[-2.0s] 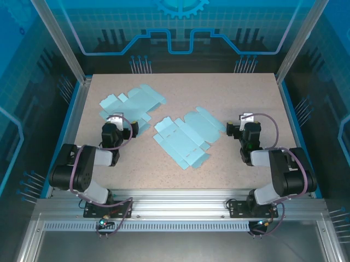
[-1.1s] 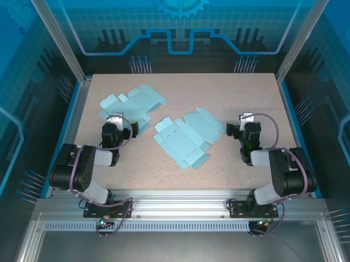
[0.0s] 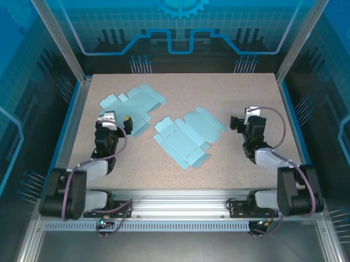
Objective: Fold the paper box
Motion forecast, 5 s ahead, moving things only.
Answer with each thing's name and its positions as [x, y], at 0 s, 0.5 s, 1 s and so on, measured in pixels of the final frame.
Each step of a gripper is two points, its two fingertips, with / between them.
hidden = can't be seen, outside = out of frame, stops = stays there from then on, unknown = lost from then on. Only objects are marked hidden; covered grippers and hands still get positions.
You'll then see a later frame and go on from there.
light blue paper box blank: [189, 137] [189, 137] [189, 137] [189, 137] [188, 136] [182, 132] [181, 132] [181, 132] [181, 132] [181, 132] [182, 129]
robot's left gripper: [107, 118]/[126, 117] [111, 121]/[129, 118] [134, 129]/[150, 127] [131, 135]/[146, 131] [131, 142]/[147, 137] [128, 145]/[144, 140] [135, 149]/[146, 145] [149, 166]/[158, 156] [165, 164]/[172, 155] [172, 161]/[176, 154] [169, 154]/[169, 154]
robot's right gripper: [236, 116]/[256, 118] [237, 125]/[257, 131] [222, 146]/[234, 150] [205, 162]/[216, 164] [194, 163]/[204, 164] [162, 155]/[173, 154] [166, 128]/[179, 126] [179, 132]/[197, 130] [187, 134]/[206, 132] [196, 134]/[215, 134] [197, 134]/[216, 135]

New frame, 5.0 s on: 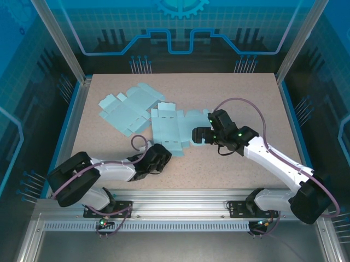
light blue paper box blank: [182, 129] [189, 125] [184, 112] [185, 105] [212, 117] [203, 124] [202, 126] [200, 124] [195, 124] [192, 127] [189, 130]
robot's left gripper: [169, 154]/[169, 154] [172, 146]/[172, 146] [171, 131]/[171, 131] [172, 125]/[172, 125] [171, 121]/[171, 121] [164, 111]/[164, 111] [164, 111]/[164, 111] [159, 102]/[165, 117] [157, 85]/[166, 113] [181, 88]/[183, 115] [186, 86]/[184, 112]
robot's right gripper: [196, 134]/[216, 135] [205, 129]/[225, 130] [210, 123]/[230, 123] [212, 121]/[232, 116] [217, 125]/[237, 119] [226, 130]/[247, 126] [223, 135]/[236, 128] [226, 132]/[227, 132] [219, 130]/[220, 129] [213, 133]/[213, 132] [207, 138]/[208, 138]

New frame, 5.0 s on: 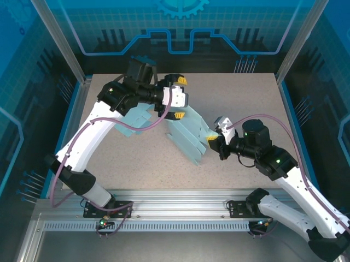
light blue paper box blank: [189, 130] [188, 134] [189, 129] [195, 122] [204, 117] [204, 122] [203, 127] [203, 130] [202, 131] stops
robot's left gripper: [186, 86]/[184, 112] [181, 105]/[180, 109] [177, 106]/[177, 107] [186, 97]/[186, 98] [192, 100]/[192, 100] [191, 104]/[191, 105] [190, 106]/[190, 106] [194, 111]/[194, 112] stops
robot's right gripper: [207, 138]/[207, 138] [206, 139]/[207, 138] [208, 130]/[208, 129] [207, 126]/[222, 122] [231, 130]/[249, 135] [228, 137]/[245, 143] [225, 122]/[239, 128] [223, 108]/[232, 112] [214, 108]/[223, 112] [208, 106]/[214, 110] [209, 111]/[214, 114]

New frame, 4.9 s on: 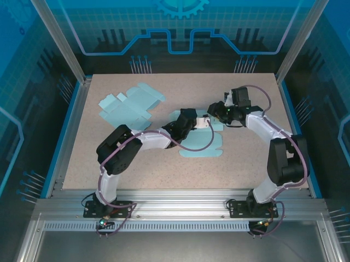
robot's right gripper: [208, 111]/[212, 115] [221, 108]/[228, 112] [226, 132]/[230, 135] [223, 131]/[226, 133] [222, 129]/[228, 133] [220, 128]/[223, 130] [213, 125]/[216, 127] [220, 130]/[224, 132] [238, 123]/[244, 128] [230, 117]/[235, 122] [222, 123]/[228, 126]

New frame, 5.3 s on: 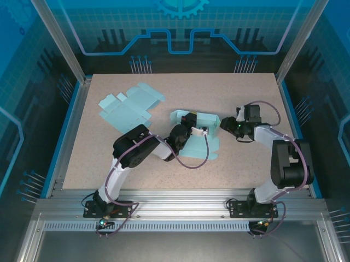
robot's left gripper: [195, 113]/[195, 114] [195, 113]/[195, 114] [195, 114]/[195, 114] [194, 113]/[194, 114] [195, 112]/[195, 117] [179, 106]/[185, 118] [147, 103]/[167, 109] [113, 112]/[135, 110] [135, 118]/[153, 115] [141, 116]/[157, 112] [158, 116]/[173, 114]
robot's right gripper: [221, 125]/[227, 128] [217, 130]/[223, 132] [213, 127]/[220, 129] [213, 125]/[218, 126] [216, 123]/[217, 123] [217, 124]/[218, 124] [221, 119]/[222, 119] [218, 126]/[219, 126] stops

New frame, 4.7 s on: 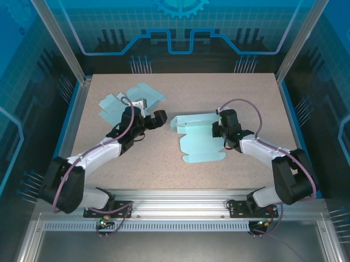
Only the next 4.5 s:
robot's left gripper: [148, 117]/[164, 113] [165, 116]/[180, 115] [168, 122]/[184, 123] [169, 120]/[185, 120] [155, 134]/[169, 131] [172, 142]/[186, 141] [183, 130]/[195, 131] [187, 126]/[197, 127] [181, 129]/[191, 132] [153, 121]/[163, 122]

